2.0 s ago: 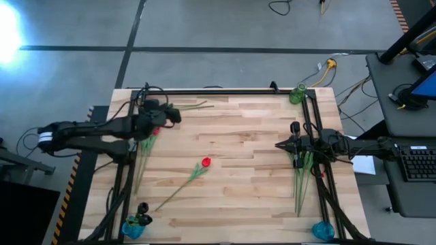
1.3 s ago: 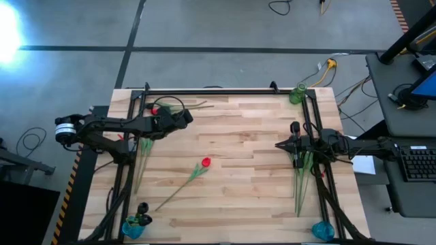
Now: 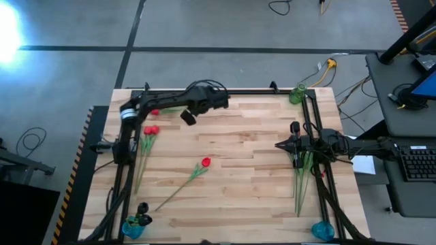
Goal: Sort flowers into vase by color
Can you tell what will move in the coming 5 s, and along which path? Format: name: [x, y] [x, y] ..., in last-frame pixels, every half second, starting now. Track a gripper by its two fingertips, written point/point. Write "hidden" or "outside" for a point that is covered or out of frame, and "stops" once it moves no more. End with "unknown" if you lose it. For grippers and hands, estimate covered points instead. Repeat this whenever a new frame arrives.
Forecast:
black tulip: [173, 105] [173, 105] [173, 105] [173, 105] [173, 105] [175, 99] [184, 90] [199, 97] [211, 144] [220, 164] [220, 165]
robot's left gripper: [195, 105]/[198, 101] [188, 110]/[191, 107] [180, 111]/[181, 107] [180, 106]/[181, 102] [178, 109]/[179, 105] [180, 103]/[180, 103] [184, 85]/[184, 85] [201, 99]/[201, 99] [215, 148]/[215, 148] [225, 171]/[225, 171] [216, 158]/[224, 154]

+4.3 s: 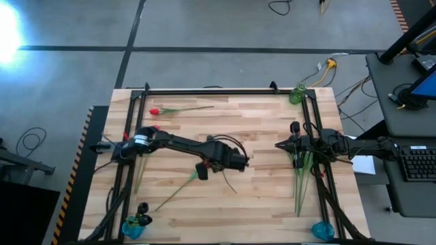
black tulip: [220, 163] [220, 164] [220, 165] [218, 164] [213, 157] [211, 156] [184, 158] [171, 152] [167, 148] [166, 146] [164, 142]
robot's left gripper: [220, 165]/[220, 165] [223, 166]/[229, 163] [210, 152]/[216, 149] [212, 150]/[213, 149] [206, 135]/[206, 135] [206, 137]/[206, 137] [173, 136]/[173, 136] [162, 130]/[162, 130] [159, 129]/[159, 129] [160, 127]/[160, 127] [161, 123]/[161, 123]

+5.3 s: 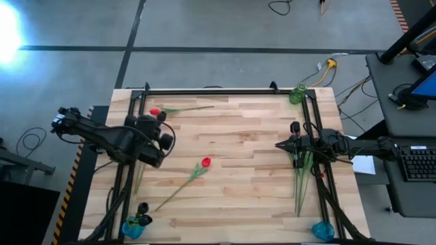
black tulip: [161, 137] [162, 144] [150, 155] [122, 168] [111, 181] [109, 191] [111, 198] [113, 205] [114, 213] [117, 217] [125, 213]
robot's left gripper: [160, 122]/[160, 122] [184, 140]/[184, 140] [173, 161]/[173, 161] [123, 172]/[123, 172] [106, 177]/[106, 177] [104, 189]/[104, 189] [106, 196]/[106, 196] [104, 205]/[104, 205] [105, 214]/[105, 214] [110, 220]/[107, 221] [123, 217]/[113, 220]

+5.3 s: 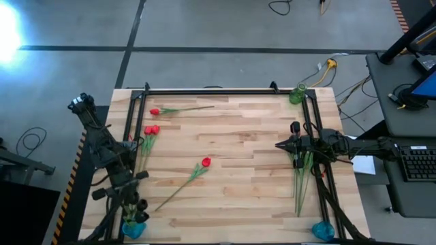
black tulip: [294, 170] [294, 170] [294, 170] [294, 170] [294, 170] [294, 170] [294, 170] [294, 170] [294, 170] [274, 162] [236, 158]
purple tulip: [296, 165] [296, 165] [296, 165] [296, 165] [296, 165] [296, 165] [296, 165] [296, 165] [294, 164] [274, 150] [234, 143]
robot's left gripper: [135, 207]/[126, 211] [156, 163]/[154, 171] [161, 141]/[162, 148] [174, 137]/[175, 144] [178, 137]/[180, 143] [178, 142]/[178, 149] stops
robot's right gripper: [275, 146]/[275, 146] [275, 146]/[275, 146] [275, 146]/[275, 146] [278, 129]/[278, 129] [282, 129]/[282, 128] [268, 121]/[268, 121] [279, 140]/[285, 138] [285, 155]/[289, 153] [284, 154]/[286, 153] [260, 142]/[260, 142] [223, 139]/[223, 138]

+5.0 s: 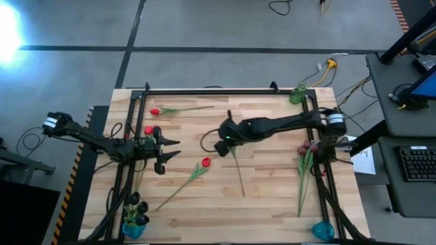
black tulip: [236, 158] [214, 157] [213, 157] [213, 157] [211, 154] [209, 151] [208, 150] [208, 150] [208, 150] [208, 150] [210, 142]
purple tulip: [234, 143] [211, 144] [211, 145] [211, 146] [221, 139] [233, 131] [244, 129] [246, 132] stops
robot's left gripper: [180, 144]/[181, 151] [180, 144]/[181, 152] [181, 144]/[182, 152] [181, 145]/[182, 152] [181, 144]/[182, 152] [181, 145]/[182, 153] [188, 139]/[190, 145] [195, 137]/[200, 140] [197, 135]/[204, 135] [197, 135]/[206, 133] [200, 133]/[202, 133]
robot's right gripper: [223, 139]/[223, 138] [197, 142]/[199, 140] [220, 144]/[219, 136] [216, 147]/[214, 142] [212, 132]/[212, 131] [235, 122]/[236, 122] [245, 130]/[248, 126] [232, 135]/[238, 127] [231, 133]/[237, 125] [230, 153]/[232, 144] [231, 161]/[233, 151]

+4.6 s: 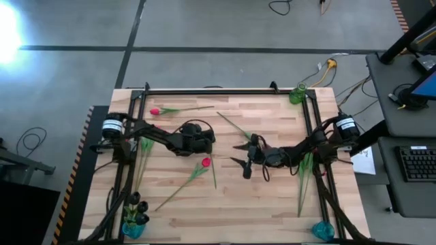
black tulip: [208, 150] [210, 140] [212, 129] [206, 123] [170, 134] [135, 145] [117, 148] [108, 160] [101, 178] [108, 192] [113, 203]
red tulip: [189, 179] [186, 180] [184, 181] stops
robot's left gripper: [197, 135]/[205, 133] [200, 133]/[201, 133] [207, 117]/[207, 117] [220, 107]/[220, 107] [177, 152]/[177, 152] [137, 149]/[137, 149] [121, 130]/[121, 130] [103, 152]/[103, 152] [96, 169]/[96, 169] [104, 190]/[104, 190] [113, 197]/[113, 197]
robot's right gripper: [230, 157]/[233, 148] [231, 160]/[233, 151] [231, 161]/[233, 152] [233, 166]/[234, 156] [227, 166]/[229, 157] [218, 153]/[222, 144] [219, 150]/[223, 141] [220, 148]/[225, 140] [225, 149]/[231, 143] [228, 150]/[235, 144] [232, 152]/[238, 146]

